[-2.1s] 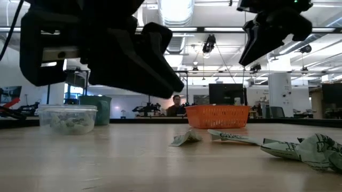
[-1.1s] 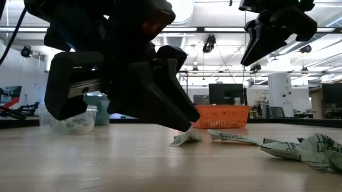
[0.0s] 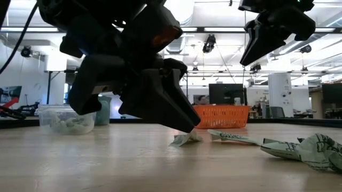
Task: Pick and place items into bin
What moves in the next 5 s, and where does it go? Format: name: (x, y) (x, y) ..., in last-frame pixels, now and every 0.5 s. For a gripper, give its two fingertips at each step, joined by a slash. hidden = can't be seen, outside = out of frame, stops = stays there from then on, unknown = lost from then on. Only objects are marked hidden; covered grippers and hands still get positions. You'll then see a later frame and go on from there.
small crumpled paper scrap: (186, 139) (186, 139) (186, 140) (196, 140) (199, 139) (194, 126) (163, 111) (115, 100) (89, 103) (81, 111) (80, 115)
flat printed paper strip: (234, 137) (234, 137) (234, 137) (238, 137) stops
robot's left gripper: (195, 125)/(190, 130) (191, 131)/(187, 134) (186, 141)/(180, 145) (195, 151)/(191, 155) (192, 150)/(192, 150) (191, 125)/(191, 125) (166, 98)/(166, 98) (115, 93)/(115, 93) (86, 99)/(86, 99) (81, 102)/(81, 104) (81, 99)/(80, 103)

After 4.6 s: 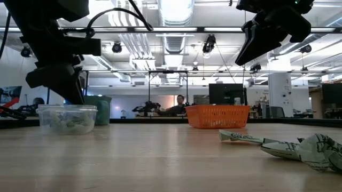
flat printed paper strip: (240, 137) (240, 137) (240, 137) (240, 137) (240, 137) (240, 137) (242, 136) (244, 135) (252, 134) (252, 121) (229, 71)
robot's left gripper: (82, 102)/(81, 104) (81, 98)/(80, 102) (81, 94)/(79, 98) (82, 94)/(80, 98) (83, 94)/(81, 97) (83, 94)/(81, 98) (83, 94)/(81, 97) (85, 93)/(83, 97) stops
robot's right gripper: (238, 65)/(237, 64) (245, 66)/(242, 67) (244, 62)/(239, 64) (236, 109)/(229, 110) (245, 120)/(224, 122) (239, 128)/(219, 127) (236, 147)/(216, 143) (234, 147)/(220, 144) (234, 141)/(230, 140) (231, 127)/(231, 127) (212, 71)/(212, 71)

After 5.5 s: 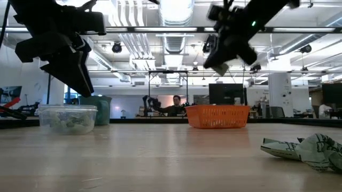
flat printed paper strip: (218, 68) (222, 95) (222, 100) (220, 120) stops
robot's left gripper: (91, 91)/(89, 95) (94, 90)/(92, 93) (97, 89)/(95, 92) stops
robot's right gripper: (205, 67)/(205, 67) (211, 97)/(211, 97) (211, 97)/(211, 97) (208, 95)/(208, 92) (212, 89)/(212, 86) (231, 69)/(227, 72) (330, 51)/(306, 57) (333, 77)/(308, 80) (333, 115)/(285, 115) outside/(291, 132) outside/(293, 128)

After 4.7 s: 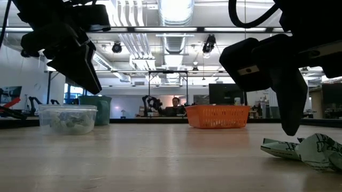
crumpled newspaper ball: (322, 153) (322, 153) (320, 152) (321, 139) (301, 94) (230, 72) (222, 94) (220, 104) (218, 121) stops
robot's right gripper: outside/(293, 131) outside/(292, 127) (340, 171)/(292, 162) (311, 150)/(308, 149) (286, 100)/(286, 100) (212, 71)/(212, 71) (207, 93)/(207, 93) (210, 102)/(210, 101) (213, 101)/(212, 96) (228, 66)/(222, 68) (277, 80)/(256, 83)

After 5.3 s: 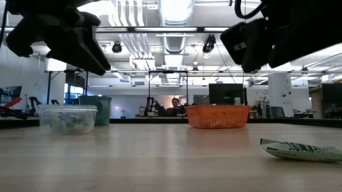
curved folded newspaper piece: (301, 151) (301, 151) (301, 151) (301, 151) (302, 150) (303, 148) (303, 147) (273, 89) (223, 65) (210, 81) (210, 108)
robot's left gripper: (108, 68)/(104, 72) (90, 25)/(82, 22) (87, 18)/(77, 14) (90, 14)/(81, 9) stops
robot's right gripper: (269, 67)/(248, 71) (279, 84)/(254, 88) (285, 122)/(247, 125) (309, 148)/(258, 149) (308, 148)/(265, 147) (295, 148)/(279, 147) (286, 147)/(285, 147) (267, 92)/(267, 92) (210, 55)/(210, 55) (204, 83)/(203, 83) (207, 90)/(208, 90)

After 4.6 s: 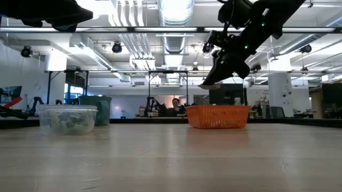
curved folded newspaper piece: (209, 86) (211, 113) (211, 119) stops
robot's left gripper: (90, 14)/(81, 11) (90, 13)/(81, 10) outside outside (120, 12)/(118, 13) (94, 28)/(91, 27) (84, 29)/(80, 28) (84, 30)/(79, 28) (84, 33)/(79, 32) (83, 45)/(77, 44) (83, 53)/(77, 51)
robot's right gripper: (204, 85)/(204, 85) (209, 91)/(209, 91) (204, 66)/(204, 65) (226, 11)/(223, 12) (239, 9)/(234, 10) (259, 12)/(254, 14) (276, 20)/(271, 23) (278, 19)/(272, 23) (275, 29)/(271, 32) (272, 49)/(268, 50) (272, 49)/(268, 51)

